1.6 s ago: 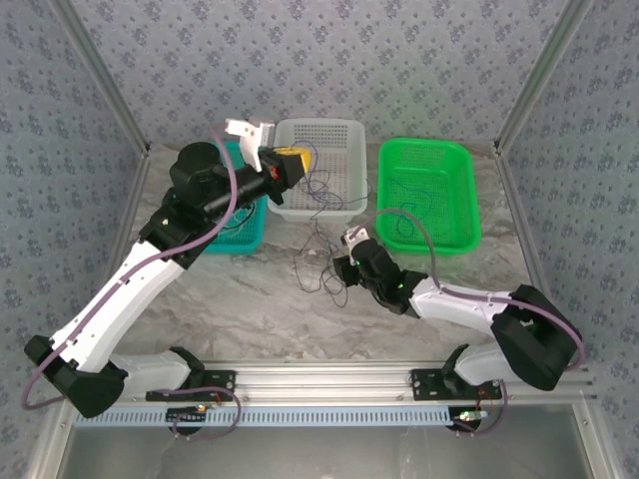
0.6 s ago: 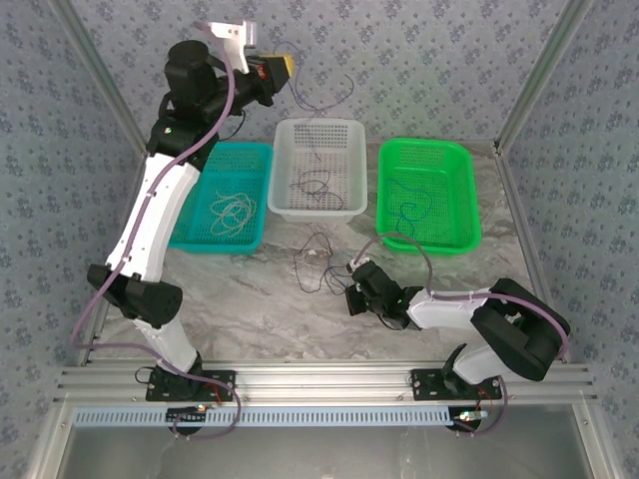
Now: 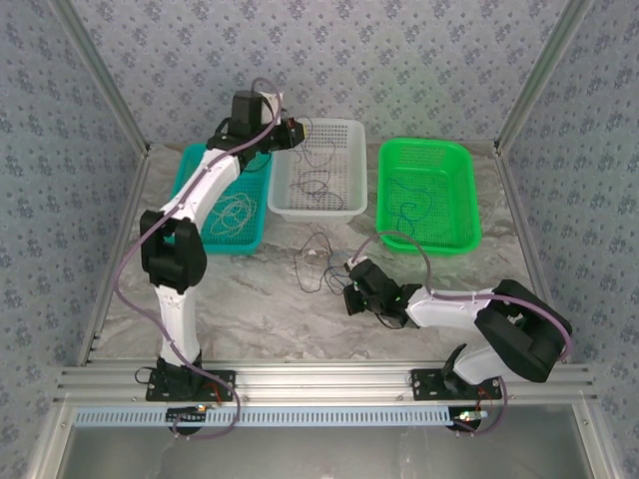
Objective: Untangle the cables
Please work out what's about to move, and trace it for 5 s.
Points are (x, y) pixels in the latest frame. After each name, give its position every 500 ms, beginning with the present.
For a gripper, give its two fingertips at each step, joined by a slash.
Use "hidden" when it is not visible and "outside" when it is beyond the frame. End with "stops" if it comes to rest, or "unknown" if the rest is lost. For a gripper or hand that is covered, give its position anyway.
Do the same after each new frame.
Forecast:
black cable: (316, 150) (312, 174) (310, 187) stops
blue cable: (343, 274) (345, 261) (360, 247) (392, 232) (412, 218) (416, 218) (417, 218) (417, 218) (417, 218) (417, 218) hidden
robot's left gripper: (304, 132)/(304, 132) (296, 165)/(314, 162) (296, 177)/(322, 181) (315, 213)/(334, 223) (318, 235)/(338, 246) (305, 247)/(328, 256) (291, 247)/(317, 255) (267, 240)/(296, 243) (261, 244)/(292, 245) (254, 240)/(285, 242) (265, 243)/(294, 250)
robot's right gripper: (348, 291)/(349, 290) (347, 278)/(348, 278) (352, 250)/(353, 249) (365, 234)/(367, 234) (418, 215)/(419, 215) (410, 211)/(430, 218) (382, 224)/(407, 223) (343, 295)/(365, 284) (347, 297)/(351, 295) (348, 260)/(349, 259) (347, 235)/(347, 234)

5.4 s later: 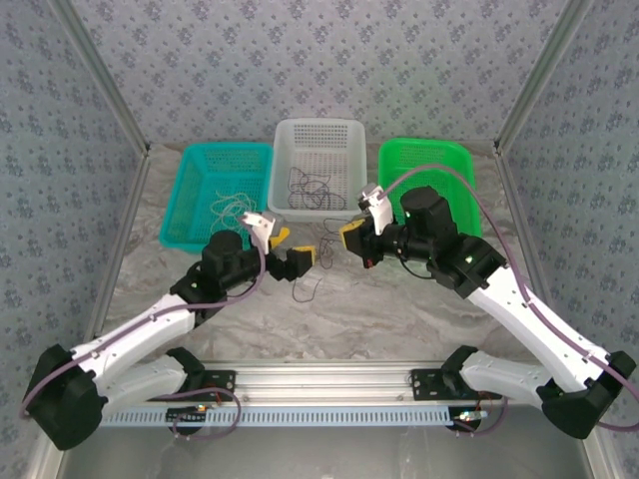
black cable: (321, 254) (319, 249) (319, 254) (326, 259) (321, 271) (316, 267) (317, 261) (317, 254) (318, 247) (316, 225) (315, 209)
robot's left gripper: (290, 232)/(314, 248) (319, 228)/(337, 244) (332, 227)/(338, 233) (340, 231)/(340, 231) (341, 231)/(341, 231) (329, 229)/(329, 229) (331, 217)/(331, 217) (323, 211)/(323, 211) (309, 206)/(309, 206) (302, 180)/(303, 181) (299, 161)/(300, 161)
robot's right gripper: (341, 233)/(341, 233) (337, 222)/(338, 221) (336, 222)/(337, 221) (344, 216)/(352, 213) (349, 216)/(360, 213) (347, 254)/(371, 247) (326, 262)/(355, 249) (325, 241)/(357, 232) (336, 233)/(358, 230) (351, 247)/(366, 245) (362, 257)/(377, 256)

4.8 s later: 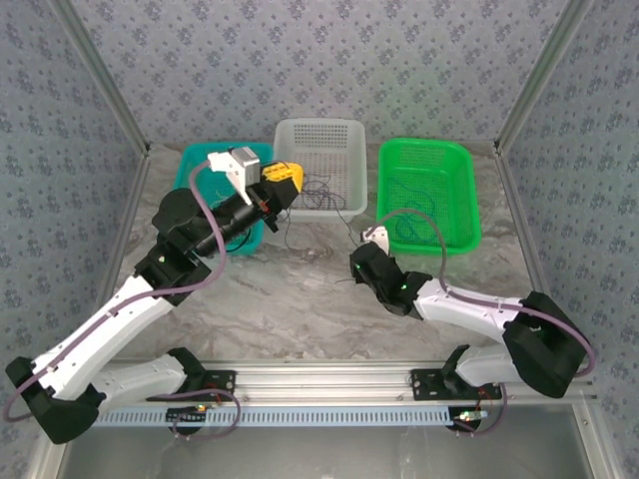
black cable: (315, 212) (315, 205) (315, 198) (313, 191) (312, 172) (314, 142) (316, 122) (316, 144) (316, 165) (315, 174) (315, 175)
robot's left gripper: (300, 168)/(301, 169) (296, 149)/(297, 149) (289, 136)/(290, 137) (282, 126)/(283, 127) (300, 115)/(301, 116) (313, 86)/(315, 86) (316, 38)/(318, 39) (329, 93)/(331, 94) (313, 120)/(337, 122) (306, 153)/(335, 159) (273, 185)/(304, 190)
robot's right gripper: (358, 255)/(373, 254) (368, 261)/(381, 260) (376, 262)/(377, 262) (366, 273)/(366, 273) (354, 272)/(374, 263) (367, 261)/(397, 255) (381, 267)/(411, 265) (383, 269)/(413, 267) (381, 274)/(411, 271) (373, 279)/(400, 275) (353, 281)/(375, 276)

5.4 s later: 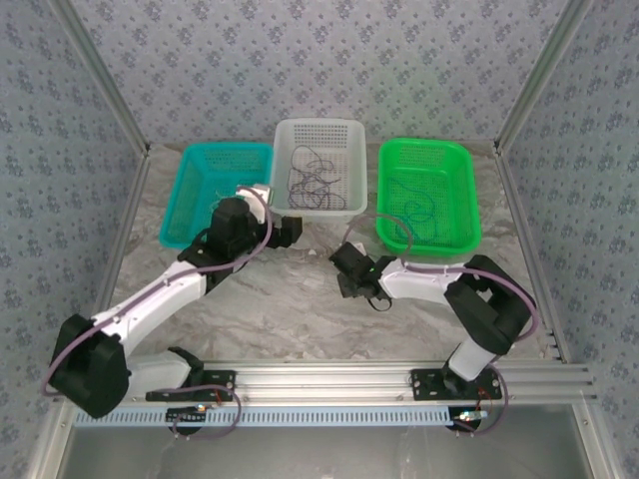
white cable: (344, 270) (342, 265) (340, 259) (340, 253) (340, 247) (339, 242) (339, 242) (339, 242) (335, 242) (326, 238) (314, 232)
robot's left gripper: (266, 210)/(298, 217) (258, 218)/(290, 225) (266, 225)/(295, 233) (301, 232)/(324, 247) (310, 227)/(330, 240) (310, 228)/(329, 240) (325, 227)/(336, 234) (323, 230)/(335, 237) (293, 218)/(320, 218) (301, 220)/(314, 201) (311, 215)/(315, 194)
robot's right gripper: (348, 283)/(363, 279) (353, 279)/(354, 278) (358, 258)/(359, 258) (357, 248)/(358, 248) (360, 241)/(360, 241) (356, 234)/(356, 234) (354, 236)/(355, 236) (357, 237)/(358, 237) (360, 234)/(360, 234) (344, 214)/(344, 213) (329, 204)/(330, 204)

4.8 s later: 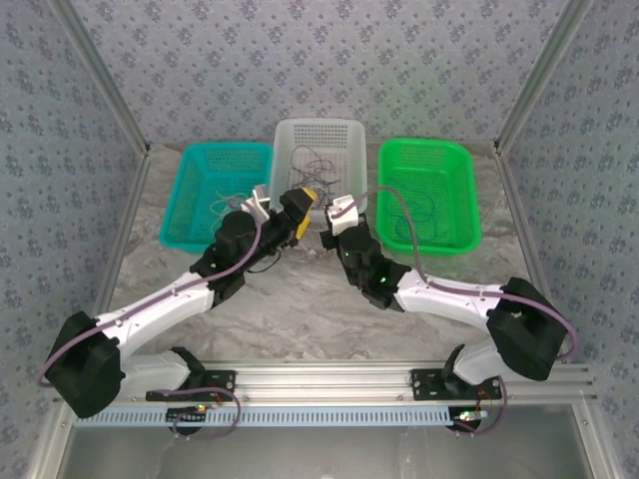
white cable: (318, 234) (308, 230) (308, 227) (308, 230) (307, 233) (309, 222) (304, 222) (300, 226) (298, 229) (294, 235) (295, 237)
robot's left gripper: (309, 217)/(315, 195) (312, 209)/(314, 190) (304, 198)/(304, 188) (290, 191)/(290, 185) (289, 197)/(290, 186) (295, 208)/(293, 186) (302, 210)/(302, 188) (304, 202)/(301, 179) (291, 191)/(288, 175) (290, 185)/(289, 179) (291, 185)/(291, 185)
robot's right gripper: (333, 205)/(334, 205) (327, 206)/(327, 205) (329, 209)/(329, 209) (330, 219)/(331, 219) (332, 220)/(333, 220) (331, 196)/(332, 196) (320, 196)/(321, 195) (318, 200)/(319, 200) (316, 213)/(317, 213) (309, 217)/(310, 217) (309, 225)/(310, 224)

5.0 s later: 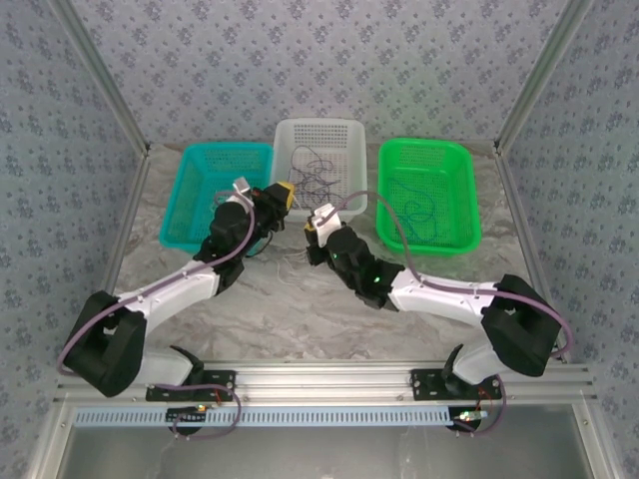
white cable: (295, 237) (297, 228) (302, 226) (307, 225) (310, 218) (305, 208) (294, 207) (289, 209) (292, 216) (295, 216) (290, 210)
robot's left gripper: (291, 185)/(291, 185) (301, 180)/(301, 180) (309, 182)/(309, 182) (308, 182)/(308, 182) (306, 167)/(306, 167) (302, 157)/(302, 157) (294, 151)/(294, 151) (287, 149)/(287, 149) (286, 149)/(286, 149) (290, 151)/(290, 151) (295, 150)/(295, 150)
robot's right gripper: (310, 224)/(310, 224) (299, 226)/(318, 219) (297, 219)/(322, 212) (311, 214)/(322, 211) (321, 213)/(331, 211) (330, 224)/(337, 222) (330, 235)/(335, 234) (326, 243)/(341, 239) (311, 237)/(336, 227) (296, 231)/(319, 221) (283, 231)/(303, 223)

